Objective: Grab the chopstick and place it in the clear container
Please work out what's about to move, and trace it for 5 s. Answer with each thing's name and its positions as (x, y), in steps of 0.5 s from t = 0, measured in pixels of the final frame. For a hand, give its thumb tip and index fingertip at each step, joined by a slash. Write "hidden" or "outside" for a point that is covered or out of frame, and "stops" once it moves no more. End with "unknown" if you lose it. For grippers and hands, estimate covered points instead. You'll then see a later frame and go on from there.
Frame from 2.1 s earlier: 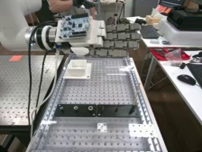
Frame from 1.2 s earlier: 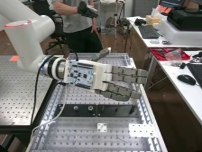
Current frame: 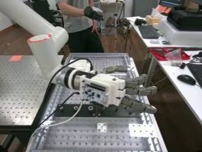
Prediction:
five-fingered robot hand: (130, 69)/(146, 76) (134, 73)/(158, 82) (135, 77)/(151, 83) (134, 79)/(151, 84) (135, 81)/(148, 86) (136, 82)/(143, 85) (136, 83)/(142, 86) (137, 84)/(142, 87) stops
human hand in black glove on the left: (100, 11)/(104, 16) (101, 13)/(104, 19) (102, 15)/(105, 21) (102, 16)/(105, 22) (102, 17)/(104, 23) (103, 18)/(104, 23) stops

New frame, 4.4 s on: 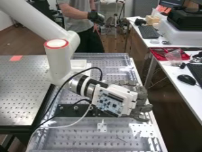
five-fingered robot hand: (138, 84)/(142, 87) (138, 85)/(142, 87) (137, 85)/(142, 86) (137, 86)/(141, 86) (137, 87)/(142, 88) (136, 88)/(141, 89) (136, 88)/(140, 88) (137, 89)/(139, 89) (140, 86)/(142, 86) (144, 81)/(147, 80) (144, 69)/(149, 68)
human hand in black glove on the left: (103, 19)/(104, 24) (103, 19)/(104, 24) (103, 19)/(104, 24) (103, 19)/(104, 24) (103, 19)/(104, 24) (103, 20)/(104, 24) (103, 20)/(104, 24) (103, 20)/(104, 24) (104, 17)/(105, 21) (104, 12)/(105, 15) (102, 6)/(104, 10)

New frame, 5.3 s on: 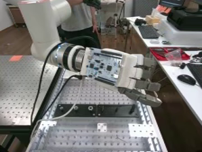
wooden chopstick: (151, 76) (142, 61) (133, 45) (130, 42) (130, 47) (125, 50) (121, 54) (118, 56) (117, 58) (116, 59) (116, 60)
five-fingered robot hand: (144, 59)/(148, 56) (136, 45)/(140, 42) (128, 30)/(132, 28) (126, 30)/(129, 28) (126, 38)/(130, 37) (124, 42)/(127, 42) (122, 47)/(125, 47) (121, 49)/(125, 49) (121, 51)/(125, 51) (121, 53)/(125, 53) (122, 54)/(126, 55)

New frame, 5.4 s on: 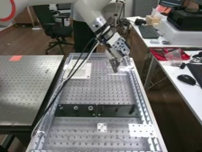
wooden chopstick: (116, 60) (115, 59) (115, 59) (114, 59) (114, 62) (115, 70) stops
five-fingered robot hand: (122, 54)/(127, 55) (122, 52)/(127, 54) (121, 51)/(126, 53) (120, 49)/(125, 52) (120, 46)/(126, 50) (119, 43)/(128, 48) (118, 38)/(132, 42) (113, 34)/(139, 34) (106, 32)/(140, 21) (104, 33)/(142, 15) (107, 35)/(147, 16)

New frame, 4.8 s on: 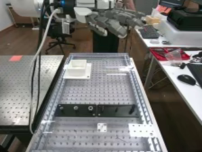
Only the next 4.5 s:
five-fingered robot hand: (106, 34)/(145, 15) (109, 36)/(149, 17) (113, 37)/(153, 19) (116, 39)/(157, 20) (118, 39)/(159, 20) (118, 38)/(160, 19) (119, 38)/(161, 19) (115, 38)/(155, 18) (109, 37)/(148, 16) (103, 36)/(141, 15)

